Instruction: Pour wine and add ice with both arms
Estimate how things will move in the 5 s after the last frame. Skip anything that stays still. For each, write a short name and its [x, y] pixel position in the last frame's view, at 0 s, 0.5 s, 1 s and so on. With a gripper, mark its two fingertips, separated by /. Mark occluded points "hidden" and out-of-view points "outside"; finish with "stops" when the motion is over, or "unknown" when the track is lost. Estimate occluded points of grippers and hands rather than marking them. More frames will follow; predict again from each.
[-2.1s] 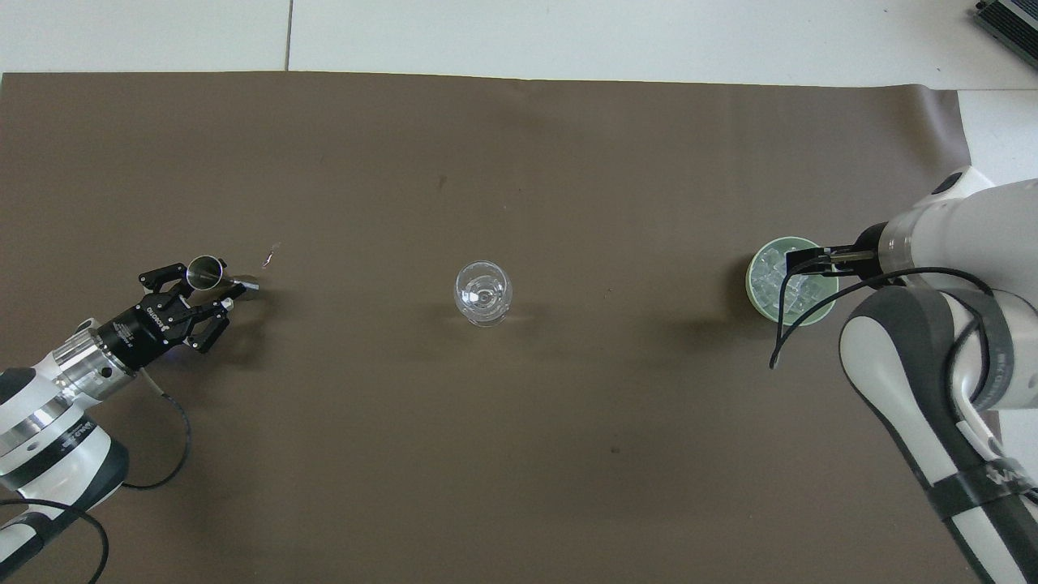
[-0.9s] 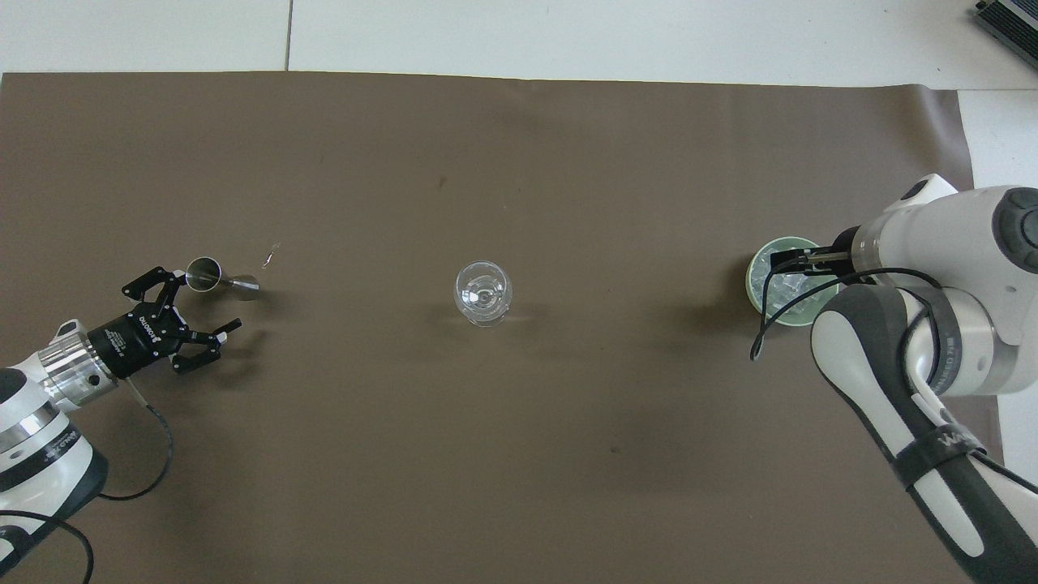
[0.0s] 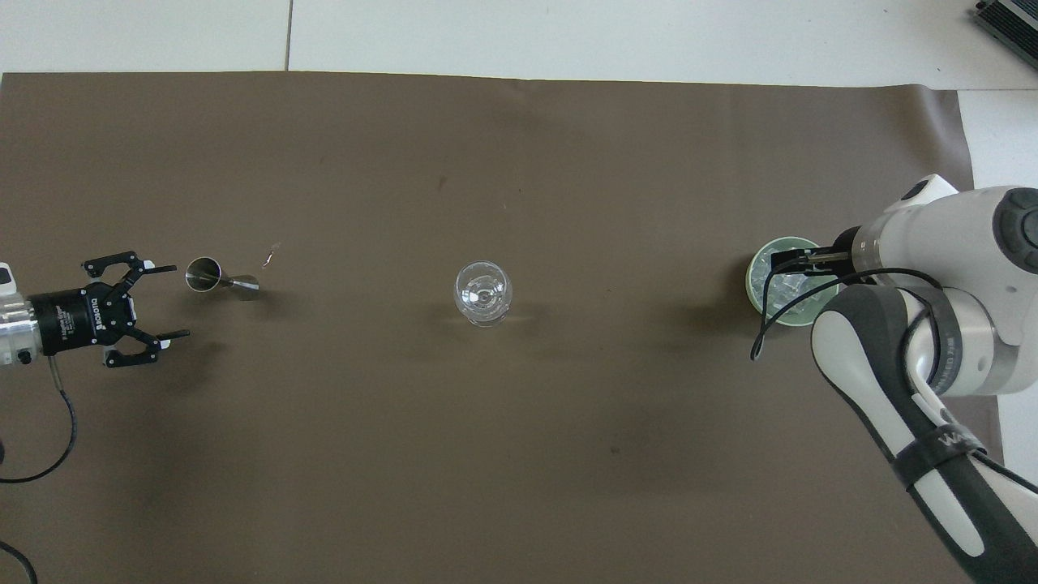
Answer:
clear ice cube: [788, 286] [788, 286] [788, 286] [788, 286] [788, 286] [788, 286] [788, 286] [795, 281] [786, 281] [702, 285] [589, 290]
robot's left gripper: [141, 254]/[136, 314] [108, 197]/[80, 257] [124, 155]/[61, 203] [94, 193]/[4, 220] [56, 239]/outside [59, 279]/outside [62, 282]/outside [68, 288]/outside stops
robot's right gripper: [841, 263]/[778, 265] [834, 258]/[773, 260] [832, 264]/[773, 267] [825, 268]/[776, 271] [815, 272]/[777, 274] [809, 275]/[778, 276] [800, 275]/[786, 276] [815, 263]/[800, 263] [808, 264]/[792, 264] [700, 276]/[683, 273] [590, 277]/[574, 272]

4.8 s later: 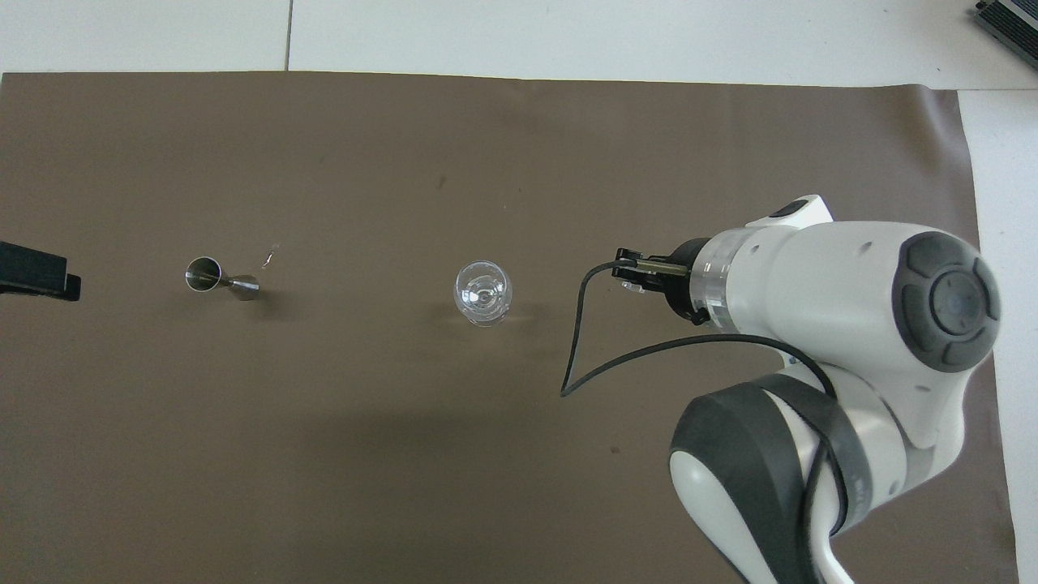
clear ice cube: [633, 287] [533, 293] [471, 296] [469, 295] [471, 295] [476, 295] stops
robot's right gripper: [639, 275]/[623, 270] [535, 286]/[519, 281] [497, 281]/[481, 275] [490, 275]/[475, 271] [488, 275]/[471, 269] [504, 275]/[447, 254] [496, 281]/[431, 258] [616, 232]/[541, 211] [761, 239]/[678, 219] [913, 239]/[829, 223] [934, 279]/[849, 265]

